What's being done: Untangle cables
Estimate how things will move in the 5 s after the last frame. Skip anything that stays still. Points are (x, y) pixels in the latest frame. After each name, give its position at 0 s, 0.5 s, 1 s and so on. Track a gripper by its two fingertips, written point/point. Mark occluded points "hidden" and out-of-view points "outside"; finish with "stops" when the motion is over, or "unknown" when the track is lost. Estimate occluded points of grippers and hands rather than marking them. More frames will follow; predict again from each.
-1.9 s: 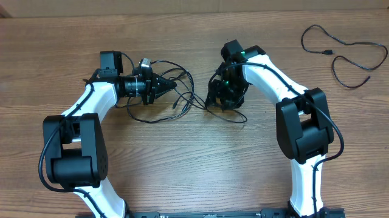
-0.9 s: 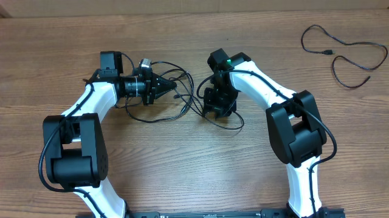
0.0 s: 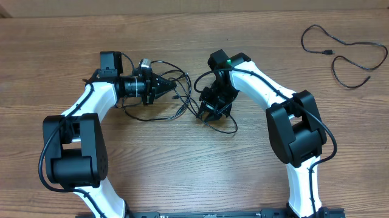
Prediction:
thin black USB cable: (198, 105) (198, 105) (202, 104) (202, 104) (202, 102) (205, 95) (207, 90) (206, 90) (207, 91) (209, 93) (210, 96)
thick black cable with silver plug: (159, 93) (159, 93) (165, 95) (165, 95) (167, 95) (170, 92) (171, 90) (168, 91) (166, 92) (165, 94) (163, 95)
robot's left gripper: (175, 85)/(175, 85) (175, 85)/(175, 85) (176, 86)/(176, 86) (176, 86)/(176, 86) (176, 86)/(176, 86) (177, 86)/(177, 86) (177, 87)/(177, 87) (177, 87)/(177, 87) (174, 97)/(174, 95) (164, 108)/(175, 91) (165, 86)/(180, 79)
robot's right gripper: (198, 118)/(204, 121) (201, 119)/(201, 119) (224, 106)/(224, 106) (214, 103)/(227, 106) (205, 124)/(205, 124) (229, 90)/(229, 90) (236, 79)/(236, 79) (248, 73)/(249, 73) (244, 76)/(248, 77) (242, 75)/(248, 76) (239, 74)/(245, 75)

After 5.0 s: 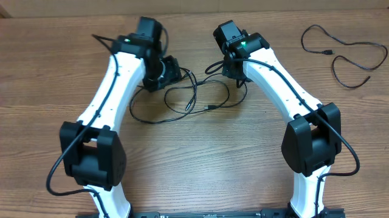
thin black USB cable: (210, 96) (210, 96) (210, 96) (210, 96) (210, 96) (210, 96) (210, 95) (214, 94) (212, 79) (228, 75) (246, 75)
thick black cable with silver plug: (163, 95) (163, 95) (163, 95) (163, 95) (162, 94) (159, 94) (159, 94) (156, 91) (130, 59) (126, 62) (126, 73)
robot's left gripper: (165, 86)/(180, 79) (177, 79)/(191, 73) (181, 80)/(193, 75) (183, 79)/(191, 75) (196, 79)/(196, 79) (191, 84)/(191, 84) (191, 85)/(191, 84) (184, 75)/(184, 75) (130, 35)/(130, 35) (98, 46)/(98, 46) (95, 52)/(95, 52)
robot's right gripper: (239, 74)/(245, 75) (224, 75)/(232, 77) (220, 72)/(231, 73) (224, 76)/(231, 76) (209, 74)/(225, 71) (208, 78)/(224, 68) (221, 75)/(221, 75) (228, 76)/(228, 76) (259, 63)/(259, 63) (265, 62)/(265, 62) (325, 65)/(325, 65)

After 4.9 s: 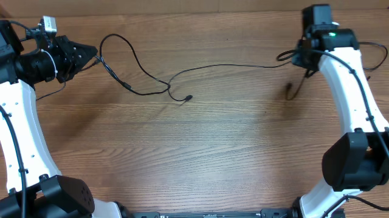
thin black USB cable: (243, 74) (256, 79) (268, 84) (267, 97) (255, 96) (243, 98) (230, 102) (223, 104) (225, 106) (229, 107) (230, 106)
thick black cable with silver plug: (126, 70) (126, 85) (125, 101) (145, 110) (146, 113) (146, 113) (146, 113) (146, 113) (143, 114) (139, 114) (139, 114)
robot's left gripper: (95, 51)/(95, 51) (88, 61)/(88, 61) (52, 88)/(52, 88) (110, 93)/(111, 92) (118, 88)/(140, 72) (141, 96)/(162, 82) (150, 103)/(163, 94) (156, 98)/(168, 90) (164, 98)/(164, 98) (168, 102)/(168, 102) (170, 101)/(170, 101)
robot's right gripper: (313, 63)/(313, 63) (352, 72)/(352, 72) (353, 72)/(353, 72) (322, 71)/(336, 82) (283, 60)/(310, 73) (238, 71)/(263, 78) (210, 85)/(229, 89) (202, 91)/(219, 95) (189, 102)/(204, 105) (186, 109)/(197, 111) (186, 114)/(199, 114)

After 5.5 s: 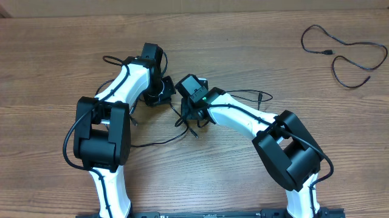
thin black USB cable: (231, 105) (231, 105) (231, 105) (231, 105) (233, 103) (232, 100) (229, 99) (229, 99) (229, 99) (232, 96) (248, 87)
thick black cable with silver plug: (140, 114) (140, 114) (140, 114) (141, 114) (147, 116) stops
robot's right gripper: (186, 111)/(198, 111) (182, 107)/(194, 107) (184, 111)/(195, 111) (184, 114)/(190, 114) (196, 108)/(196, 108) (231, 50)/(231, 50) (231, 85)/(240, 89) (218, 97)/(236, 101) (210, 110)/(225, 102) (215, 112)/(219, 110) (227, 98)/(227, 98)

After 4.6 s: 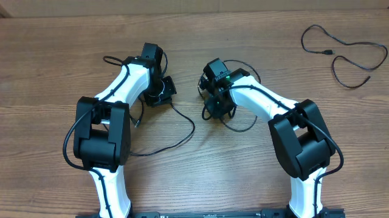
thin black USB cable: (232, 96) (252, 85) (300, 73) (322, 77) (320, 76) (312, 80) stops
robot's left gripper: (171, 101)/(171, 101) (170, 101)/(170, 101) (170, 101)/(170, 101) (170, 100)/(170, 100) (170, 100)/(170, 100) (170, 100)/(170, 100) (172, 99)/(179, 95) (169, 99)/(184, 94) (120, 105)/(120, 105) (119, 134)/(128, 127) (146, 111)/(146, 111)
robot's right gripper: (217, 112)/(217, 112) (236, 87)/(236, 87) (312, 75)/(312, 75) (333, 76)/(346, 81) (323, 73)/(351, 85) (307, 75)/(332, 82) (283, 75)/(306, 81) (238, 82)/(262, 84) (183, 85)/(207, 80) (159, 102)/(183, 94) (166, 104)/(184, 99)

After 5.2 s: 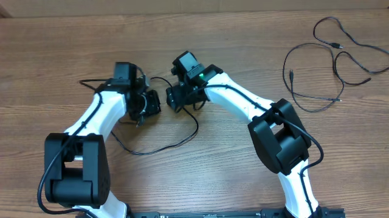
thick black cable with silver plug: (151, 116) (151, 116) (151, 116) (164, 109) (175, 105) (177, 105) (176, 104) (174, 105) (177, 102) (202, 91) (230, 80)
robot's left gripper: (159, 111)/(159, 111) (112, 125)/(134, 116) (105, 141)/(127, 131) (133, 122)/(138, 120) (152, 111)/(157, 109) (148, 114)/(160, 109) (141, 112)/(157, 102) (116, 107)/(135, 91) (105, 111)/(127, 96) stops
robot's right gripper: (171, 103)/(189, 98) (177, 98)/(199, 93) (176, 98)/(198, 94) (174, 98)/(197, 94) (172, 102)/(191, 100) (169, 104)/(189, 102) (168, 81)/(191, 75) (170, 82)/(186, 77) (185, 84)/(185, 84) (214, 59)/(214, 59) (286, 65)/(286, 65)

